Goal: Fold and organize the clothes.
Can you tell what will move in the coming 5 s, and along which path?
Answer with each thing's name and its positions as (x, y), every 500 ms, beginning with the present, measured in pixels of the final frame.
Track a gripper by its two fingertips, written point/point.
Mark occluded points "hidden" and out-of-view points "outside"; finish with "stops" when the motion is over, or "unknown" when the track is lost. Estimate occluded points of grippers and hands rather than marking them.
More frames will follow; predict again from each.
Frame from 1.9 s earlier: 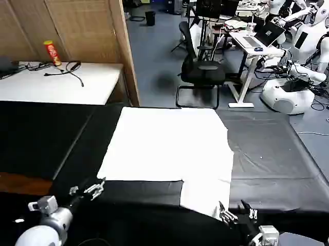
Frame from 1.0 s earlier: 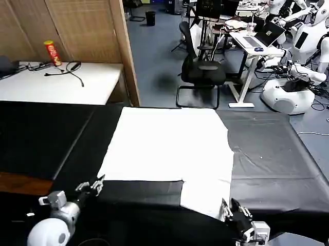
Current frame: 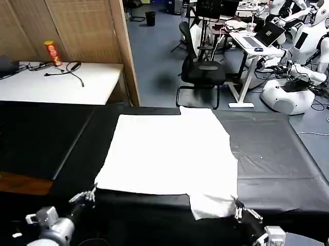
white T-shirt: (174, 159) (174, 153) (173, 146) (172, 139) (172, 139) (172, 142) (173, 147) (172, 158) (171, 161) stops
robot's left gripper: (98, 179)/(98, 179) (101, 160)/(101, 160) (107, 148)/(107, 148) (100, 146)/(116, 144) (102, 161)/(118, 160) (109, 165)/(109, 165) (105, 172)/(105, 172) (91, 188)/(110, 189) (82, 183)/(102, 183) (88, 138)/(105, 137) (103, 127)/(117, 126)
robot's right gripper: (236, 180)/(236, 180) (231, 145)/(231, 145) (225, 137)/(225, 137) (218, 144)/(235, 142) (225, 162)/(240, 161) (232, 164)/(233, 164) (239, 177)/(239, 177) (233, 190)/(248, 189) (230, 169)/(250, 167) (222, 123)/(239, 122) (208, 116)/(222, 115)

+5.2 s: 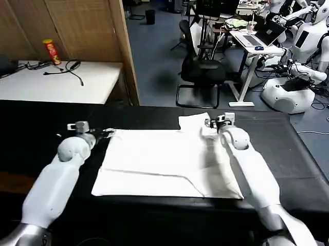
white T-shirt: (171, 161) (171, 161) (171, 161) (171, 159) (168, 160) (167, 167) (166, 172) stops
robot's left gripper: (104, 128)/(118, 127) (109, 129)/(123, 129) (119, 129)/(119, 129) (116, 126)/(116, 126) (111, 132)/(111, 132) (106, 150)/(106, 150) (94, 165)/(111, 168) (91, 160)/(109, 161) (98, 152)/(113, 151) (106, 156)/(108, 156) (110, 150)/(110, 150)
robot's right gripper: (206, 119)/(219, 118) (204, 123)/(218, 122) (210, 124)/(211, 124) (210, 118)/(210, 118) (219, 123)/(219, 123) (224, 152)/(224, 152) (213, 167)/(229, 161) (221, 153)/(238, 150) (218, 144)/(234, 144) (219, 146)/(222, 146) (225, 142)/(225, 142)

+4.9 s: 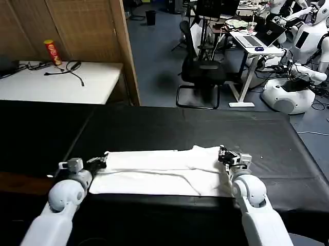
white T-shirt: (166, 172) (166, 168) (166, 167) (160, 166) (152, 165) (146, 164) (146, 164) (152, 164) (160, 165) stops
robot's left gripper: (110, 152)/(110, 152) (102, 144)/(117, 143) (95, 145)/(111, 144) (101, 161)/(108, 160) (110, 161)/(110, 161) (77, 150)/(77, 150) (102, 151)/(102, 151) (163, 157)/(163, 157) (183, 159)/(183, 159) (187, 156)/(187, 156) (191, 159)/(207, 159)
robot's right gripper: (223, 143)/(223, 143) (216, 144)/(231, 146) (224, 143)/(241, 144) (229, 141)/(247, 142) (227, 138)/(246, 139) (228, 137)/(247, 138) (230, 142)/(249, 143) (234, 151)/(254, 152) (233, 152)/(252, 153) (232, 152)/(251, 153) (222, 153)/(241, 152)

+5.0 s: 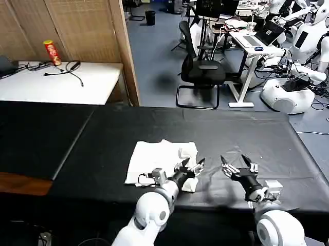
white T-shirt: (162, 165) (162, 165) (162, 165) (162, 165) (162, 165) (162, 165) (163, 165) (163, 165) (163, 165) (158, 165) (123, 158)
robot's left gripper: (191, 159)/(207, 159) (151, 141)/(168, 143) (136, 146)/(153, 148) (134, 151)/(151, 153) (132, 156)/(149, 158) (133, 157)/(149, 159) (131, 156)/(148, 158) (129, 153)/(145, 153) (131, 158)/(144, 156) (139, 159)/(139, 159) (103, 149)/(103, 149)
robot's right gripper: (222, 153)/(241, 152) (194, 156)/(210, 150) (182, 151)/(197, 143) (187, 150)/(202, 144) (177, 181)/(193, 171) (179, 180)/(191, 170) (188, 179)/(189, 177) (185, 188)/(201, 177) (185, 176)/(204, 168) (184, 169)/(203, 161) (190, 165)/(209, 158)

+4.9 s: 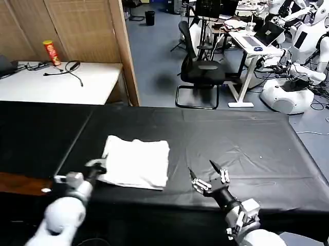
white T-shirt: (134, 163) (77, 139) (105, 154) (142, 163) (149, 163) (149, 163) (149, 163) (152, 163) (157, 161) (160, 160) (160, 160)
robot's left gripper: (116, 154)/(116, 154) (61, 123)/(61, 123) (130, 153)/(130, 153) (165, 149)/(182, 154) (148, 140)/(165, 145) (134, 142)/(151, 146) (125, 144)/(143, 148) (125, 146)/(142, 149) (123, 147)/(141, 151) (118, 151)/(136, 152) (110, 164)/(129, 165)
robot's right gripper: (190, 165)/(209, 159) (191, 163)/(209, 158) (192, 167)/(210, 163) (181, 176)/(197, 171) (177, 168)/(192, 165) (182, 163)/(182, 163) (189, 161)/(189, 161) (177, 163)/(177, 163) (185, 161)/(185, 161) (186, 153)/(203, 149) (208, 165)/(228, 161)

